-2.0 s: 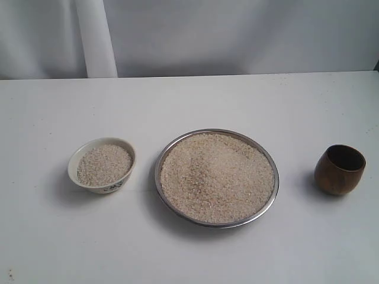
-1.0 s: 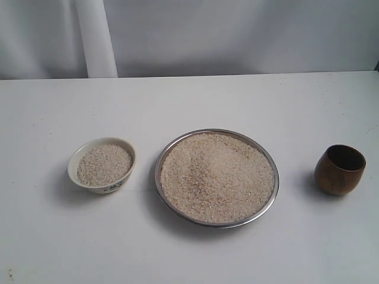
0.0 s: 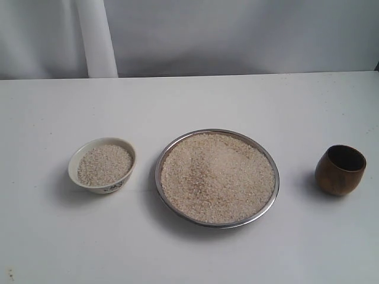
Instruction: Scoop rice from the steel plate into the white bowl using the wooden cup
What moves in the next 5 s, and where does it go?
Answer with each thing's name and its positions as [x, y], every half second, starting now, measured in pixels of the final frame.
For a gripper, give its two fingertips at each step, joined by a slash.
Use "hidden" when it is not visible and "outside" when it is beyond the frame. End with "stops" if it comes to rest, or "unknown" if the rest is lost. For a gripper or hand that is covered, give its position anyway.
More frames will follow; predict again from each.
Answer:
robot's right gripper: outside outside outside outside [335, 127]/outside [326, 144]/outside [316, 162]/[373, 151] [311, 182]/[365, 172] [311, 183]/[364, 174] [308, 183]/[360, 175] [305, 177]/[356, 172]

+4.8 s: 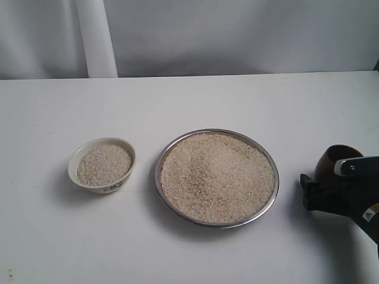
brown wooden cup: [340, 170] [340, 169] [338, 162] [340, 160] [315, 122] [291, 84] [266, 91] [252, 128] [252, 159] [243, 165] [227, 168]
robot's right gripper: [305, 180]/[356, 174] [311, 173]/[363, 171] [307, 164]/[357, 163] [311, 165]/[349, 164] [295, 163]/[330, 154] [279, 107]/[315, 84] [266, 113]/[283, 69] [277, 150]/[272, 107] [276, 169]/[266, 130] [257, 178]/[249, 140] [240, 189]/[235, 151]

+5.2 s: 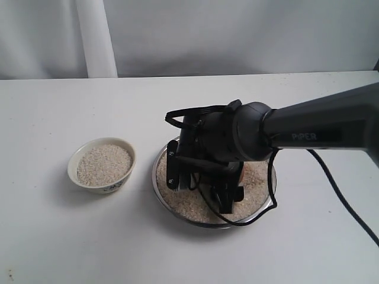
brown wooden cup: [221, 170] [217, 168] [216, 169] [181, 143] [147, 117] [116, 103] [106, 131] [116, 128] [119, 121] [117, 108] [78, 111]
robot's right gripper: [231, 193]/[229, 155] [218, 193]/[225, 157] [210, 192]/[229, 162] [199, 144]/[224, 113] [161, 117]/[185, 83] [121, 123]/[134, 85] [134, 149]/[131, 110] [138, 138]/[123, 101] [142, 127]/[119, 94] [142, 110]/[113, 79] [122, 133]/[102, 96]

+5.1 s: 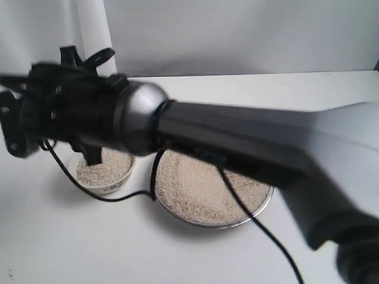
brown wooden cup: [68, 112] [94, 76] [249, 99] [264, 131] hidden hidden hidden hidden hidden [212, 169] [208, 160]
robot's right gripper: [102, 131]/[89, 88] [91, 97]/[113, 55] [246, 121]/[257, 78] [277, 151]/[274, 110] [276, 157]/[262, 119] [279, 157]/[257, 124] [260, 164]/[240, 131] [246, 172]/[229, 139] [232, 180]/[220, 145] [220, 184]/[213, 148] [209, 183]/[211, 146]

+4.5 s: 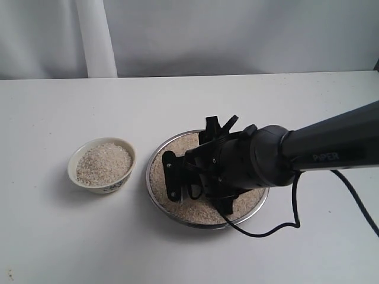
brown wooden cup: [212, 169] [208, 160] [203, 151] [193, 136] [159, 101] [124, 65] [115, 88] hidden [128, 120] [127, 112] [104, 117]
robot's right gripper: [220, 184]/[213, 148] [209, 183]/[211, 146] [195, 194]/[207, 159] [188, 161]/[208, 130] [161, 115]/[187, 84] [114, 87]/[142, 51] [119, 121]/[131, 82] [143, 138]/[135, 101] [151, 128]/[128, 97] [149, 116]/[123, 86] [129, 116]/[97, 89]

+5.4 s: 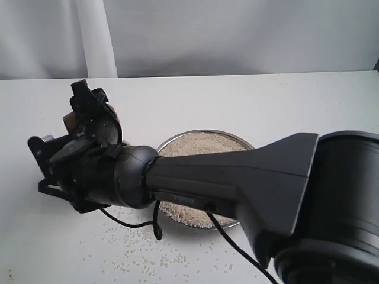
brown wooden cup: [91, 122] [28, 106] [164, 88] [256, 108] [255, 136] hidden hidden [212, 131] hidden hidden hidden
robot's right gripper: [115, 132]/[97, 96] [29, 134]/[49, 90] [166, 115]/[186, 75] [263, 130]/[269, 88] [268, 151]/[263, 113] [243, 133]/[233, 96] [239, 136]/[220, 106] [233, 139]/[213, 110] [232, 144]/[214, 114] [232, 145]/[215, 114] [230, 155]/[213, 124]

